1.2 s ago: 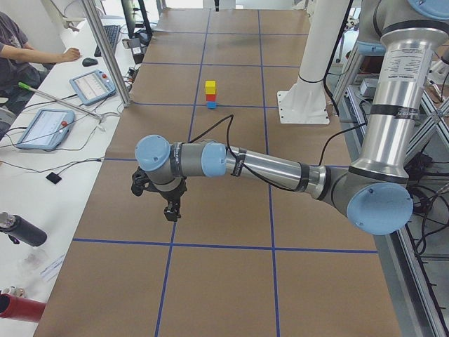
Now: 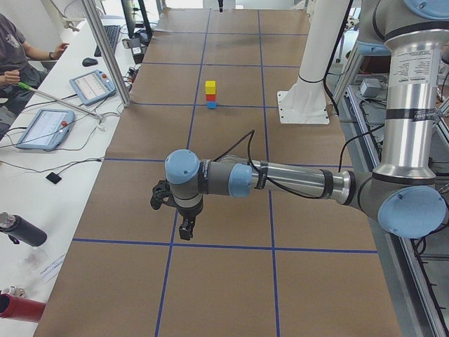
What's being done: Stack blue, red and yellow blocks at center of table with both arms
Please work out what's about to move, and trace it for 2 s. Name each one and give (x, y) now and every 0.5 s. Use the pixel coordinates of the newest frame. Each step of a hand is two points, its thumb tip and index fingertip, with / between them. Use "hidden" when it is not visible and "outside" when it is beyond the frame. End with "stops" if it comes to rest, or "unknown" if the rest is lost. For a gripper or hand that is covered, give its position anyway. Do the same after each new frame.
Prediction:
human hand (person's right) on the left: (18, 72)/(20, 77) (37, 69)/(39, 74) (55, 67)/(58, 71) stops
human hand (person's left, with wristwatch) on the right: (65, 50)/(68, 44) (77, 41)/(81, 37) (89, 33)/(94, 30) stops

